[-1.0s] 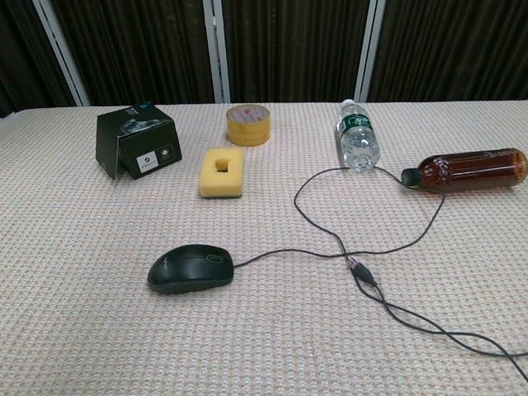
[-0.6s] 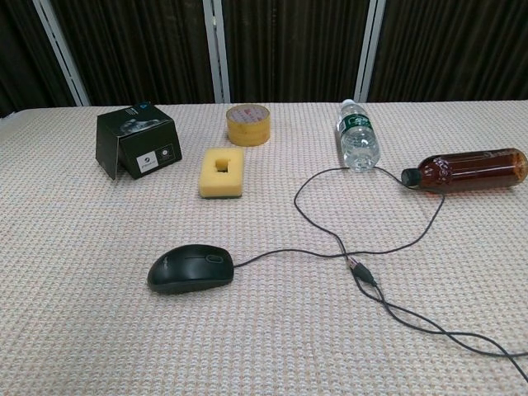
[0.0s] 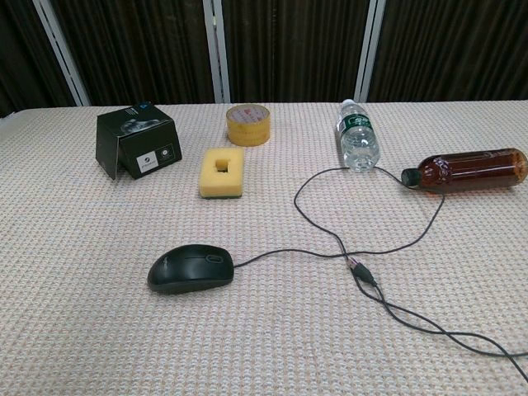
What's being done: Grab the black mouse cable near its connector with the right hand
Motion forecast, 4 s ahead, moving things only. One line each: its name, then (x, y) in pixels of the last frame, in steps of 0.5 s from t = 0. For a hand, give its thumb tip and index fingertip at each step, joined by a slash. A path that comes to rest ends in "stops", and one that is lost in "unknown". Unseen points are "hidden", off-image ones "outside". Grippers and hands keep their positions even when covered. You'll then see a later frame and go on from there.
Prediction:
black mouse cable's USB connector: (361, 271) (361, 271) (361, 271) (361, 271) (361, 271) (363, 271) (368, 273) (360, 224) (400, 162)
right robot hand: outside (483, 223)/(476, 184) (416, 252)/(414, 217) (375, 277)/(379, 250) (361, 282)/(365, 256) (359, 280)/(364, 259) (365, 280)/(373, 269) (359, 230)/(366, 222) (399, 169)/(408, 163)

